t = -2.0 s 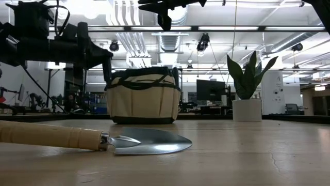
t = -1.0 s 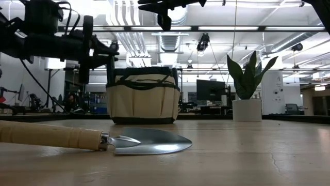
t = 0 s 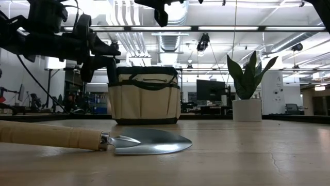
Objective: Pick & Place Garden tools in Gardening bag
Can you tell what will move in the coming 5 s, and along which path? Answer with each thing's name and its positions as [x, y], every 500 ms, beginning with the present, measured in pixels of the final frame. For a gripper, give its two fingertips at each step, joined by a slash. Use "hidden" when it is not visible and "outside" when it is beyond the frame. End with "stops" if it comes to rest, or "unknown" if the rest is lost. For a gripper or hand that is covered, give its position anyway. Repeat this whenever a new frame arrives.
robot's left gripper: [119, 55]/[119, 48] [120, 59]/[121, 48] [118, 51]/[118, 37] [116, 50]/[116, 34] [113, 58]/[114, 42] [111, 65]/[114, 49] [111, 63]/[115, 48] [110, 57]/[113, 41] [111, 48]/[113, 33] [108, 15]/outside [88, 22]/[83, 3]
robot's right gripper: outside outside outside outside outside outside outside outside outside outside/[132, 0] outside

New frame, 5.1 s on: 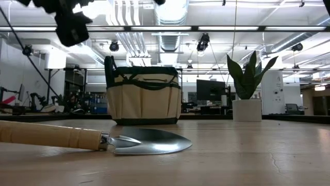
wooden-handled metal trowel: [94, 138] [94, 138] [94, 138] [93, 138] [92, 137] [96, 125] [116, 66] [137, 8] [133, 3] [134, 2] [136, 2]
robot's left gripper: [88, 14]/outside [85, 27]/[77, 2] [65, 60]/[59, 30] [81, 89]/[72, 62] [79, 123]/[69, 105] [82, 121]/[80, 116] [125, 66]/[126, 58] [143, 4]/outside outside stops
robot's right gripper: outside outside outside outside outside outside outside outside outside outside [173, 14]/[174, 16]

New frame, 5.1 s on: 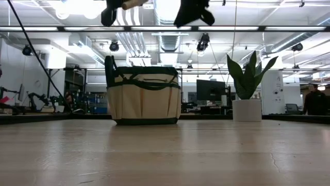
wooden-handled metal trowel: [136, 2] [135, 18] [140, 12] [146, 5] [149, 1] hidden hidden hidden hidden hidden hidden
robot's left gripper: outside [137, 21]/[138, 17] [138, 15]/[139, 11] [138, 2]/outside outside outside [131, 0]/outside outside outside outside outside
robot's right gripper: [173, 22]/[175, 24] [168, 36]/[169, 37] [157, 3]/[156, 4] outside outside outside outside outside outside outside outside

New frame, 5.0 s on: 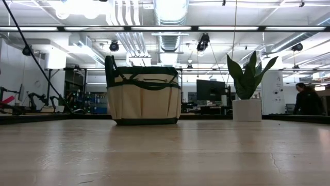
wooden-handled metal trowel: hidden hidden [147, 11] [152, 33] [156, 53] [158, 62] [160, 67] [160, 69] [161, 71] stops
robot's right gripper: outside outside outside [147, 13]/[147, 13] [149, 21]/[149, 21] [152, 38]/[152, 38] [154, 43]/[154, 43] [153, 46]/[157, 48] [161, 62]/[164, 64] [163, 54]/[165, 58] [162, 40]/[164, 46]

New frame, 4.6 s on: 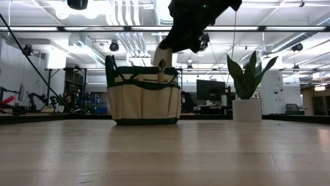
robot's left gripper: outside outside outside outside [68, 16]/[67, 15] [65, 3]/[64, 1] [69, 10]/[68, 9] [77, 30]/[76, 29] [79, 39]/[79, 38] [79, 44]/[78, 43] [79, 45]/[78, 44]
robot's right gripper: [162, 49]/[164, 54] [162, 40]/[164, 45] [160, 8]/[161, 9] outside [198, 13]/[198, 13] outside [239, 6]/[239, 6] [259, 20]/[259, 20] [263, 40]/[263, 40] [262, 43]/[262, 43] [262, 43]/[262, 43]

